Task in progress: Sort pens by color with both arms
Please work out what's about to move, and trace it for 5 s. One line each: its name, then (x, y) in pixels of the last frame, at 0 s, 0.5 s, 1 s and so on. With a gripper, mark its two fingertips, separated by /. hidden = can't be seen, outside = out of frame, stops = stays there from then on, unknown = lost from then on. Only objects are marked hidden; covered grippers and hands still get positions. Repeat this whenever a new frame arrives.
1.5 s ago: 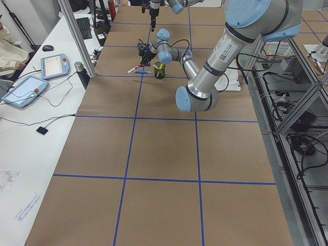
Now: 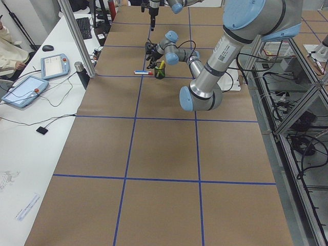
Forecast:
robot's left gripper: (148, 69)/(147, 61) (144, 64)/(144, 56) (141, 64)/(141, 56) (142, 73)/(144, 65) (139, 80)/(142, 72) (136, 85)/(140, 77) stops
robot's right gripper: (152, 32)/(152, 26) (152, 32)/(151, 27) (151, 34)/(150, 28) (153, 41)/(153, 36) (153, 48)/(154, 43) (153, 57)/(154, 52) (151, 66)/(153, 61) (153, 70)/(154, 64) (153, 70)/(154, 65) stops

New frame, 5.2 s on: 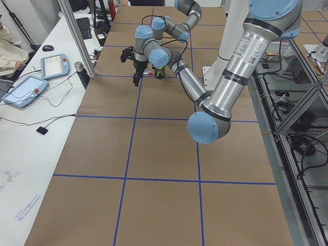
robot's right gripper: (154, 70)/(154, 67) (154, 69)/(154, 67) (154, 69)/(154, 67) (154, 69)/(155, 67) (155, 69)/(155, 67) (155, 67)/(155, 66) (158, 61)/(158, 60) (152, 52)/(152, 51) (143, 48)/(144, 48) (137, 47)/(139, 47) (138, 50)/(139, 50)

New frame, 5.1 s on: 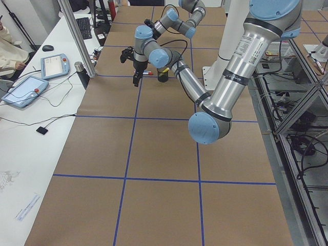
green highlighter: hidden hidden hidden hidden hidden (135, 66) (138, 70) (140, 72) (142, 75) (144, 78) (146, 83)
robot's right gripper: (138, 50)/(139, 51) (139, 53)/(141, 54) (140, 54)/(141, 56) (138, 54)/(139, 55) (138, 55)/(139, 56) (137, 57)/(138, 58) (139, 60)/(141, 61) (140, 62)/(142, 63) (139, 61)/(141, 62) (138, 59)/(143, 62) (138, 60)/(144, 63)

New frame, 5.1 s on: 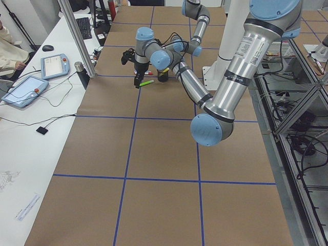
robot's left gripper: (137, 88)/(141, 80) (137, 86)/(141, 77) (137, 78)/(139, 70) (141, 71)/(142, 62) (149, 68)/(148, 59) (160, 67)/(158, 58) (166, 69)/(165, 61) (168, 72)/(166, 65) stops
robot's right gripper: (138, 60)/(144, 63) (138, 65)/(143, 63) (137, 59)/(141, 55) (140, 47)/(142, 42) (146, 39)/(146, 33) (150, 33)/(148, 27) (151, 30)/(149, 24) stops

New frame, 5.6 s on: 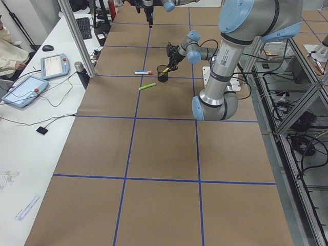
yellow highlighter: (163, 72) (164, 72) (164, 70) (163, 66) (163, 63) (156, 65) (149, 68) (146, 74) (143, 82) (142, 87) (143, 88)
robot's left gripper: (168, 72)/(168, 68) (168, 71)/(168, 69) (168, 70)/(167, 68) (167, 65)/(167, 63) (168, 60)/(168, 58) (163, 58)/(163, 56) (154, 65)/(154, 63) (146, 74)/(146, 72) (144, 82)/(144, 81) (147, 86)/(147, 84) (148, 87)/(148, 84)

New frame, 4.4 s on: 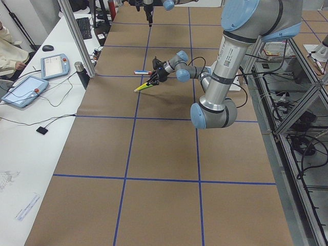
robot's left gripper: (146, 85)/(146, 84) (148, 86)/(147, 85) (149, 86)/(149, 78) (151, 76)/(152, 67) (151, 70)/(152, 62) (144, 70)/(146, 62) (134, 75)/(139, 66) (121, 91)/(128, 82) (110, 109)/(119, 98) (109, 127)/(120, 114) (110, 151)/(122, 137)
robot's right gripper: (151, 27)/(148, 22) (151, 27)/(148, 21) (150, 27)/(148, 21) (149, 25)/(147, 19) (149, 23)/(147, 17) (148, 19)/(147, 13) (148, 17)/(147, 11) (149, 13)/(147, 7) (151, 11)/(149, 5) (151, 13)/(150, 8) (151, 14)/(150, 9)

